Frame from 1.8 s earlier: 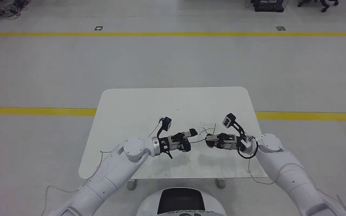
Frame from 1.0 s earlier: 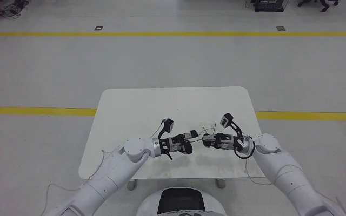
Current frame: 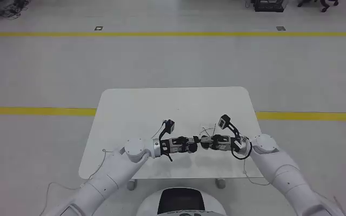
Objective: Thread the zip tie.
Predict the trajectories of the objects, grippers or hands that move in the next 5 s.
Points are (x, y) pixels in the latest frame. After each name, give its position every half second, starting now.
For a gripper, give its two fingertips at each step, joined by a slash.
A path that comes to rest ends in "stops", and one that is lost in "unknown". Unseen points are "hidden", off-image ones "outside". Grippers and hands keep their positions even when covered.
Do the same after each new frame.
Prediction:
black zip tie: (195, 142) (194, 142) (193, 143) (193, 143) (193, 143) (193, 143) (193, 143) (192, 142) (190, 142) (186, 141) (184, 139)
robot's left gripper: (196, 145)/(198, 139) (197, 144)/(198, 140) (197, 143)/(198, 141) (197, 142)/(197, 142) (197, 142)/(197, 142) (197, 143)/(198, 142) (197, 143)/(198, 142) (197, 142)/(197, 142) (195, 141)/(195, 141) (190, 141)/(191, 141) (189, 139)/(189, 139)
robot's right gripper: (200, 140)/(200, 140) (199, 141)/(199, 142) (198, 142)/(198, 142) (198, 142)/(198, 142) (198, 142)/(198, 142) (198, 142)/(198, 142) (197, 142)/(197, 142) (197, 142)/(197, 142) (204, 131)/(200, 146) stops

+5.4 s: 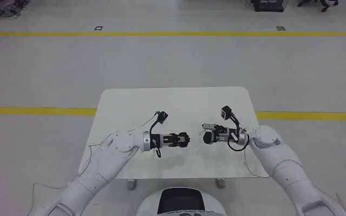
robot's right gripper: (203, 124)/(204, 138) (196, 124)/(208, 132) (197, 122)/(216, 122) (196, 127)/(217, 124) (196, 134)/(216, 123) (196, 136)/(216, 125) (196, 135)/(216, 123) (200, 134)/(211, 127) (200, 136)/(211, 130) (203, 140)/(211, 135) (204, 143)/(214, 138)

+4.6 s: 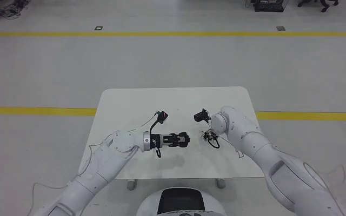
black zip tie: (207, 136) (207, 136) (207, 137) (207, 137) (207, 137) (208, 135) (208, 132) (210, 128) (215, 137) (214, 141) (210, 141)
robot's right gripper: (203, 140)/(212, 136) (204, 143)/(214, 138) (204, 139)/(209, 136) (205, 139)/(209, 136) (208, 138)/(208, 138) (207, 134)/(207, 134) (207, 129)/(208, 129) (208, 126)/(208, 126) (216, 134)/(216, 134) (214, 139)/(215, 139) (206, 141)/(207, 141)

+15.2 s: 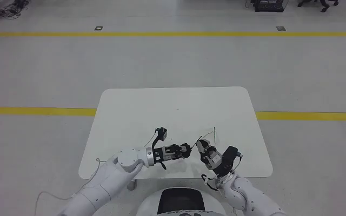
black zip tie: (186, 150) (186, 150) (186, 150) (186, 150) (186, 150) (186, 150) (186, 150) (186, 149) (183, 147) (175, 146) (174, 146)
black zip tie: (196, 142) (196, 142) (196, 142) (195, 142) (194, 144) (193, 145) (193, 146) (192, 146) (189, 145) (180, 143) (178, 144)
robot's left gripper: (190, 148)/(190, 148) (190, 148)/(190, 148) (190, 148)/(190, 148) (190, 148)/(190, 148) (190, 148)/(190, 148) (190, 148)/(190, 148) (190, 148)/(190, 148) (190, 148)/(190, 148) (186, 146)/(186, 145) (178, 144)/(178, 144) (178, 145)/(178, 145)
robot's right gripper: (197, 140)/(197, 140) (197, 140)/(197, 140) (197, 140)/(197, 140) (197, 140)/(197, 140) (195, 141)/(195, 141) (193, 143)/(193, 143) (192, 144)/(193, 144) (194, 151)/(207, 138) (192, 151)/(209, 137) (193, 151)/(206, 140) (194, 154)/(205, 146)

